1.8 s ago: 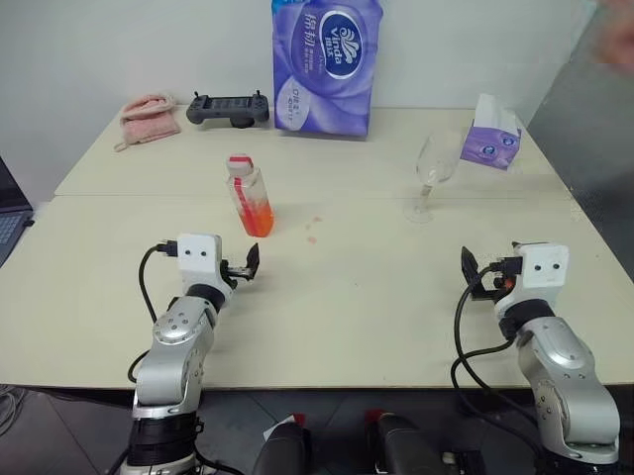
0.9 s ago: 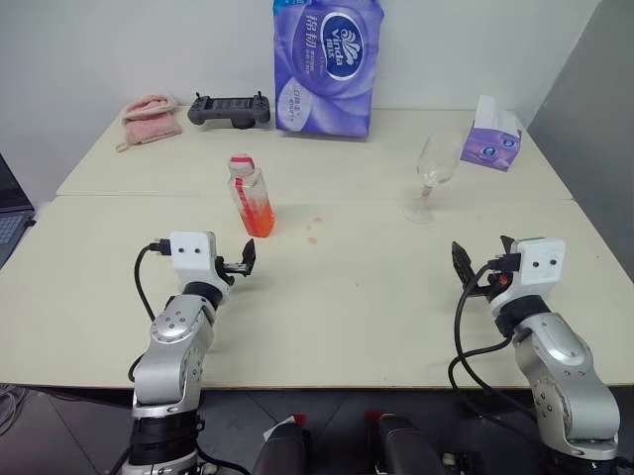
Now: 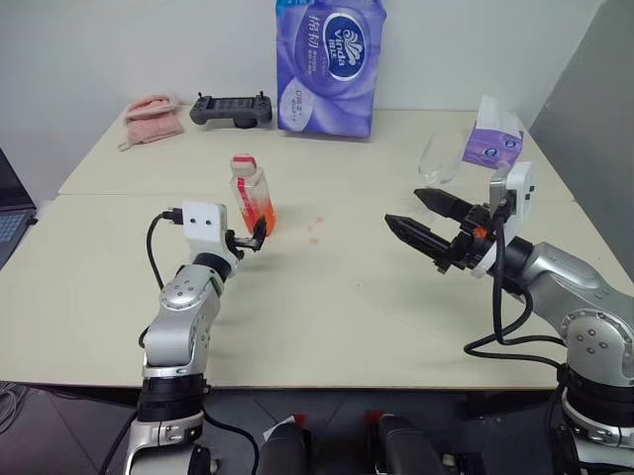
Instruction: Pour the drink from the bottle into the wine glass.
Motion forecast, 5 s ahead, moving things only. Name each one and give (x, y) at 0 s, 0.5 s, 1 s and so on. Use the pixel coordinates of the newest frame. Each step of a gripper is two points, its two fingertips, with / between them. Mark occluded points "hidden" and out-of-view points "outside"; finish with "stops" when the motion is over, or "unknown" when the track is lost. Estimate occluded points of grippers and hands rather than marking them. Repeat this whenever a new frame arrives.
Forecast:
clear bottle with orange drink: (252, 198) (252, 198) (252, 198) (255, 198) (273, 199) (319, 218) (341, 233) (346, 237) stops
white bottle cap with red stripe: (242, 164) (242, 164) (242, 164) (246, 164) (265, 163) (318, 180) (341, 195) (347, 200) stops
left gripper: (210, 215)/(265, 216) (214, 197)/(265, 198) (221, 185)/(270, 187) (232, 179)/(271, 182) (255, 176)/(286, 182) (309, 192)/(336, 208) (335, 207)/(361, 226) (341, 211)/(368, 231) stops
right gripper: (384, 216)/(413, 190) (384, 211)/(415, 186) (386, 208)/(417, 184) (388, 207)/(419, 184) (374, 209)/(406, 183) (343, 206)/(374, 174) (325, 206)/(355, 173) (329, 198)/(346, 179) (331, 194)/(335, 188) (329, 196)/(338, 185) (327, 199)/(341, 182)

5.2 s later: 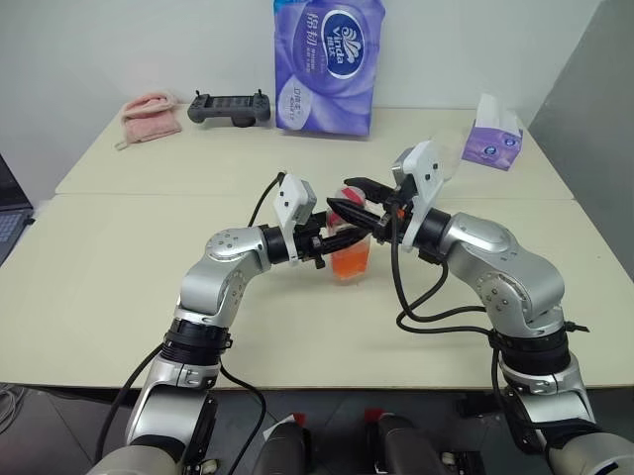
left gripper: (345, 210)/(371, 230) (347, 217)/(370, 239) (355, 222)/(375, 246) (350, 216)/(371, 239) (352, 218)/(372, 241) (353, 219)/(373, 244) (351, 218)/(371, 242) (354, 218)/(374, 242) stops
right gripper: (326, 200)/(343, 181) (333, 212)/(345, 186) (353, 225)/(364, 181) (328, 212)/(358, 175) (330, 214)/(350, 181) (332, 215)/(341, 188) (332, 213)/(337, 186) (332, 210)/(343, 185) (332, 207)/(349, 184) (337, 210)/(356, 181) (346, 214)/(368, 175)

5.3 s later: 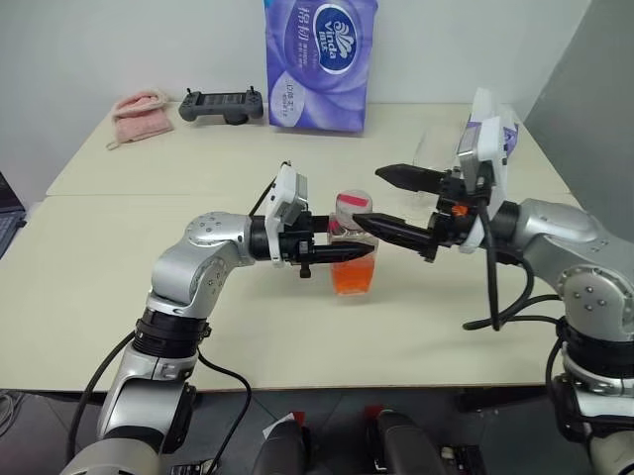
clear bottle with orange drink: (352, 246) (354, 243) (355, 242) (355, 241) (355, 241) (355, 241) (357, 241) (358, 239) (346, 235) (302, 215) (258, 196)
white bottle cap with red stripe: (354, 204) (355, 200) (356, 199) (356, 199) (375, 197) (420, 193) (450, 224) (455, 273) stops
left gripper: (358, 223)/(375, 248) (358, 218)/(377, 243) (359, 218)/(378, 243) (359, 218)/(377, 243) (358, 218)/(377, 244) (358, 218)/(377, 244) (359, 218)/(378, 243) (360, 216)/(380, 241) (346, 211)/(367, 233) (294, 194)/(319, 207) (241, 176)/(271, 181)
right gripper: (352, 217)/(374, 172) (331, 210)/(361, 170) (342, 215)/(370, 174) (339, 214)/(366, 175) (348, 208)/(374, 173) (398, 196)/(420, 176) (434, 223)/(454, 214) (441, 261)/(470, 253) (435, 225)/(473, 210) (407, 200)/(443, 179) (379, 176)/(413, 148)

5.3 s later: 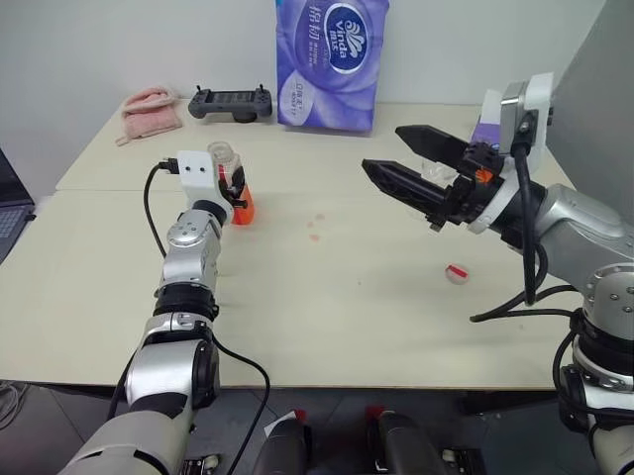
clear bottle with orange drink: (232, 184) (227, 184) (228, 184) (227, 185) (223, 186) (224, 186) (219, 187) (212, 190) (212, 189) (218, 187) (221, 186)
clear wine glass: (433, 175) (433, 175) (433, 175) (433, 175) (433, 175) (432, 174) (422, 172) (398, 168) (359, 163) (335, 184) (324, 194)
left gripper: (210, 165)/(242, 165) (200, 180)/(250, 180) (237, 209)/(278, 222) (297, 218)/(324, 251) (299, 210)/(327, 241) (297, 210)/(325, 241) (289, 215)/(318, 245) (271, 231)/(301, 260) (240, 255)/(277, 279) (219, 256)/(263, 276) (212, 257)/(257, 275)
right gripper: (362, 161)/(395, 130) (364, 168)/(398, 137) (387, 204)/(422, 180) (413, 237)/(453, 225) (405, 213)/(448, 209) (404, 190)/(447, 187) (397, 188)/(433, 185) (383, 187)/(402, 184) (348, 180)/(357, 177) (327, 201)/(337, 198) (314, 212)/(334, 203)

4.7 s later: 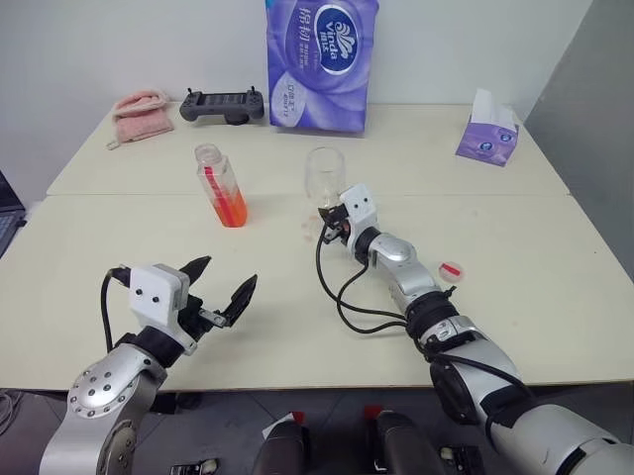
clear bottle with orange drink: (221, 186) (222, 186) (226, 185) (227, 185) (227, 185) (228, 185) (230, 185) (231, 184) (232, 184) (250, 136) (270, 132)
left gripper: (211, 256)/(257, 274) (212, 259)/(257, 276) (210, 249)/(254, 263) (204, 232)/(251, 241) (198, 215)/(248, 219) (192, 197)/(245, 197) (198, 190)/(245, 191) (206, 183)/(245, 184) (213, 176)/(246, 177) (236, 125)/(265, 136) (269, 114)/(293, 138)
right gripper: (319, 209)/(329, 206) (310, 214)/(341, 200) (333, 236)/(364, 217) (344, 239)/(373, 212) (350, 236)/(378, 201) (356, 233)/(383, 189) (356, 250)/(383, 207) (354, 251)/(382, 206) (352, 251)/(380, 206) (355, 223)/(388, 182) (358, 209)/(393, 171)

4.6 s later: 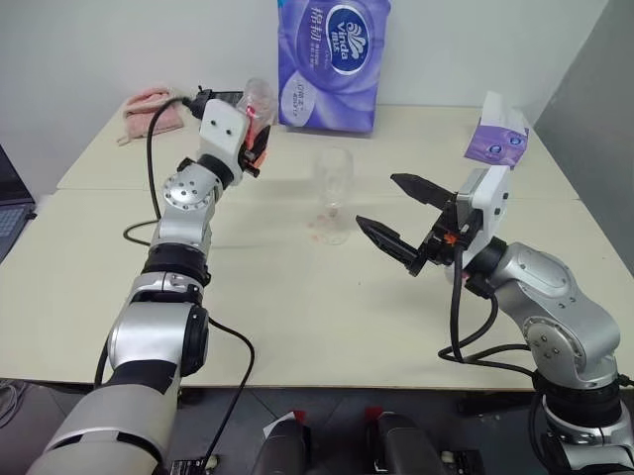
clear bottle with orange drink: (255, 124) (274, 134) (281, 130) (286, 122) (284, 122) (283, 116) (282, 115) (281, 114) stops
left gripper: (242, 113)/(270, 126) (276, 114)/(298, 141) (294, 112)/(299, 142) (301, 106)/(301, 138) (298, 108)/(295, 140) (297, 102)/(292, 135) (296, 101)/(291, 134) (295, 100)/(289, 132) (293, 99)/(288, 132) stops

